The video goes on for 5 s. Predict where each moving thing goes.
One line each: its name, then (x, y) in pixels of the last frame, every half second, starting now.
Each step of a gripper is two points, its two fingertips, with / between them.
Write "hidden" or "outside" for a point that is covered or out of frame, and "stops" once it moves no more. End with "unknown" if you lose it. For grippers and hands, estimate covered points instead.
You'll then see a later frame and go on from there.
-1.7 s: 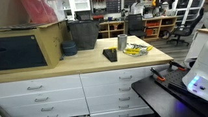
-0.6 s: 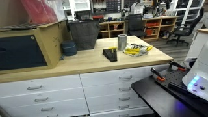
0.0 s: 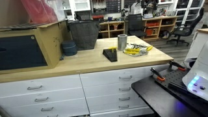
gripper: (155, 10)/(147, 13) (156, 14)/(147, 18) (159, 15)/(151, 20) (159, 15)/(151, 20) (158, 24)/(149, 29) (159, 36)/(148, 42) (160, 40)/(150, 46) (157, 39)/(148, 44) (150, 38)/(143, 43) (149, 40)/(142, 45) (149, 40)/(142, 45)

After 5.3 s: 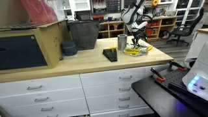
gripper: (146, 42)/(140, 47) (145, 48)/(138, 51) (147, 46)/(140, 48) (145, 46)/(138, 48) (145, 46)/(139, 48) (145, 46)/(139, 49) (142, 48)/(139, 49) (140, 49)/(139, 49) (143, 45)/(143, 45) (146, 37)/(146, 37) (148, 37)/(146, 38)

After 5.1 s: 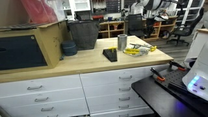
small yellow T-handle hex key: (147, 47) (147, 47) (147, 47) (147, 47) (147, 47) (146, 47) (145, 47) (143, 46) (137, 36) (131, 29) (126, 25)
gripper: (149, 38)/(146, 39) (153, 43)/(145, 44) (153, 44)/(144, 44) (148, 44)/(140, 46) (148, 47)/(140, 48) (147, 49)/(141, 50) (144, 50)/(143, 50) (143, 47)/(142, 47) (138, 36)/(136, 36) (131, 30)/(130, 29) (126, 26)/(125, 25)

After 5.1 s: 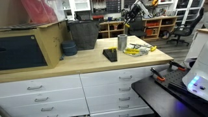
small yellow T-handle hex key: (125, 24) (121, 26) (120, 27) (120, 28) (119, 29) (119, 31) (119, 33) (119, 34) stops
gripper: (125, 25)/(124, 25) (120, 27)/(119, 26) (121, 28)/(120, 27) (116, 29)/(116, 28) (118, 29)/(117, 28) (116, 32)/(116, 31) (119, 31)/(118, 30) (120, 31)/(118, 28) (121, 31)/(119, 24) (123, 28)/(119, 22) (122, 20)/(117, 18)

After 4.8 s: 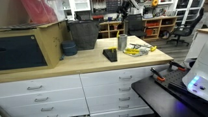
gripper: (122, 23)/(117, 19) (122, 20)/(116, 19) (123, 25)/(116, 27) (123, 28)/(116, 32) (121, 29)/(114, 32) (122, 30)/(114, 33) (119, 31)/(111, 35) (119, 30)/(112, 35) (121, 30)/(114, 35) stops

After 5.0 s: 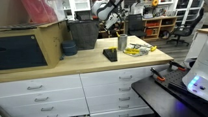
small yellow T-handle hex key: (119, 35) (119, 35) (119, 35) (119, 35) (118, 34) (118, 32) (114, 31) (109, 29) (106, 30) (107, 36) (106, 40)
gripper: (120, 31)/(113, 36) (120, 32)/(113, 37) (120, 32)/(114, 38) (119, 34)/(116, 37) (118, 35)/(117, 36) (118, 32)/(116, 33) (114, 27)/(113, 28) (109, 23)/(107, 23) (106, 28)/(104, 28) (107, 34)/(105, 34) (106, 38)/(105, 38)

